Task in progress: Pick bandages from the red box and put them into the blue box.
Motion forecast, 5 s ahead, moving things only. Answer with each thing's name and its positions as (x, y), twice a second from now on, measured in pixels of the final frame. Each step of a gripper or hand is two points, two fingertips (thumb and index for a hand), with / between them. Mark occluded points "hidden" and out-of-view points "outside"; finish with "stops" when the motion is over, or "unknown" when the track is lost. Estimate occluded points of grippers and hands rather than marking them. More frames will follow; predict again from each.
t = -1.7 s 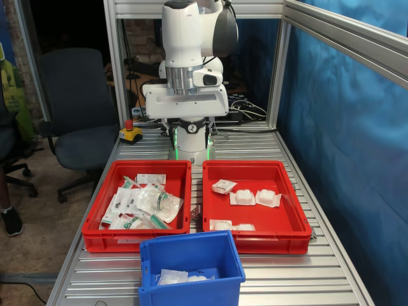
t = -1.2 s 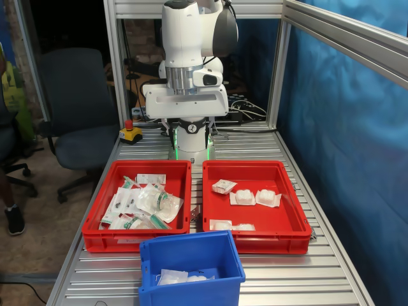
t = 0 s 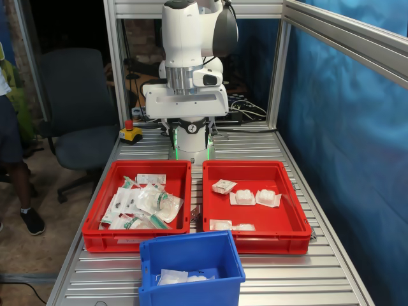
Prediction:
human hand: outside outside outside outside outside (15, 120)/(20, 120) (17, 123)/(21, 124) (9, 127)/(12, 130) (1, 129)/(4, 132) (2, 128)/(4, 131) outside
gripper: (204, 142)/(174, 142) (204, 142)/(174, 142) (204, 142)/(174, 142) (204, 142)/(174, 142) (204, 142)/(174, 142) (204, 142)/(174, 142) (204, 143)/(174, 142) (203, 144)/(175, 141) (201, 145)/(177, 139) (199, 145)/(179, 138) (196, 143)/(182, 134)

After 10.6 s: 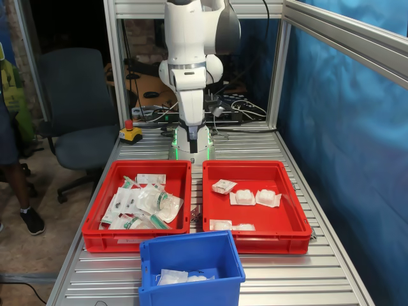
gripper: (193, 146)/(190, 135) (202, 156)/(197, 145) (212, 165)/(207, 152) (219, 169)/(215, 155) (226, 174)/(223, 160) (234, 175)/(230, 162) (237, 175)/(233, 162) (236, 177)/(232, 164) (236, 182)/(232, 168) (239, 183)/(234, 170) (243, 185)/(237, 172)

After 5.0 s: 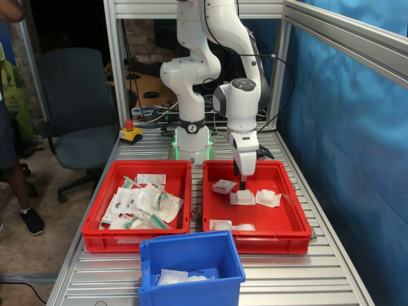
gripper: (243, 185)/(237, 172) (243, 185)/(237, 172) (244, 185)/(238, 172) (244, 188)/(237, 174) (245, 191)/(238, 178) (244, 195)/(238, 182) (245, 197)/(238, 184) (245, 203)/(239, 189) stops

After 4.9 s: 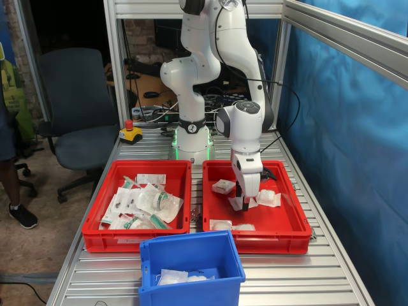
human hand: outside outside outside outside (0, 65)/(1, 71) outside (0, 66)/(1, 72) (0, 67)/(2, 73) (7, 70)/(9, 75) (14, 75)/(15, 80) (13, 81)/(14, 86)
gripper: (246, 206)/(239, 192) (246, 206)/(239, 192) (246, 206)/(239, 192) (246, 206)/(239, 192) (243, 207)/(237, 193) (239, 208)/(234, 194) (234, 210)/(229, 196) (234, 210)/(230, 196) (234, 210)/(230, 196) (232, 211)/(228, 197) (230, 211)/(227, 197)

